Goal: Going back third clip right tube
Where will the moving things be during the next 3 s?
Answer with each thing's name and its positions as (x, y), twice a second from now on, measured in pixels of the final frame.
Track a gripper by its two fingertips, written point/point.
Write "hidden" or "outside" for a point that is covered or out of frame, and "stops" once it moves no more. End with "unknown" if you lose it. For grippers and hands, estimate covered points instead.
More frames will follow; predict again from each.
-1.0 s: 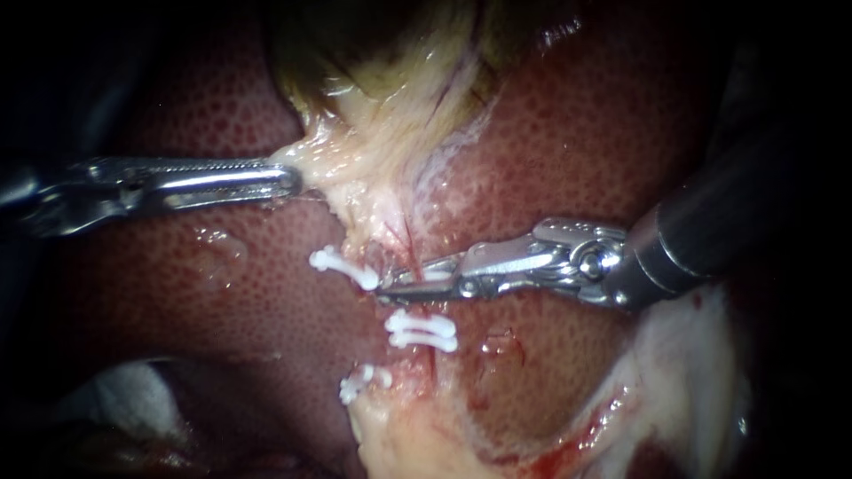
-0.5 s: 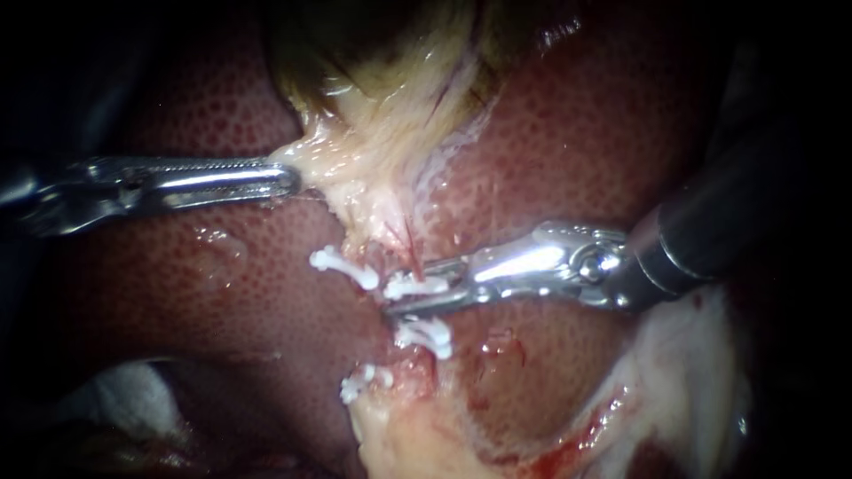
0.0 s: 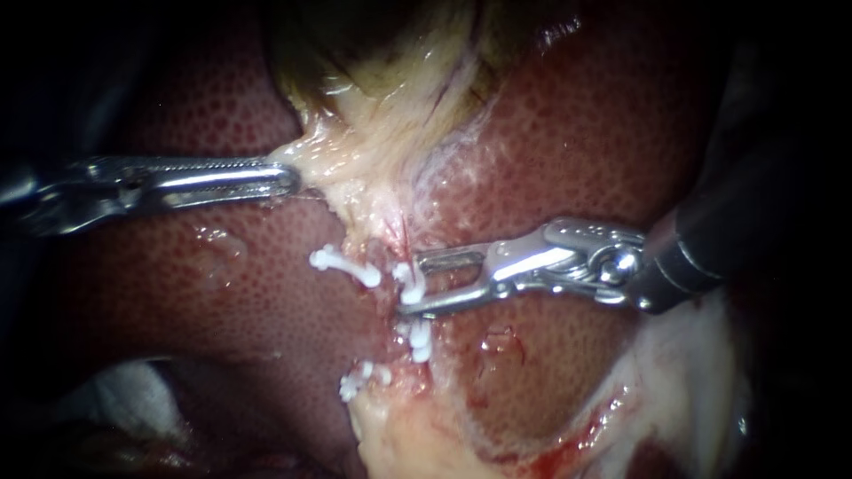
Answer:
white surgical clip: (410, 281) (404, 281) (381, 285) (397, 281) (397, 281) (399, 279) (417, 279)
left gripper: (300, 173)/(297, 186) (298, 172)/(296, 185) (298, 172)/(296, 185) (296, 170)/(293, 184) (293, 168)/(290, 181) (298, 168)/(296, 181) (350, 177)/(347, 190)
right gripper: (402, 261)/(398, 311) (406, 261)/(402, 315) (373, 281)/(367, 333) (411, 263)/(405, 317) (471, 262)/(473, 329) (509, 237)/(516, 311) (510, 237)/(516, 311)

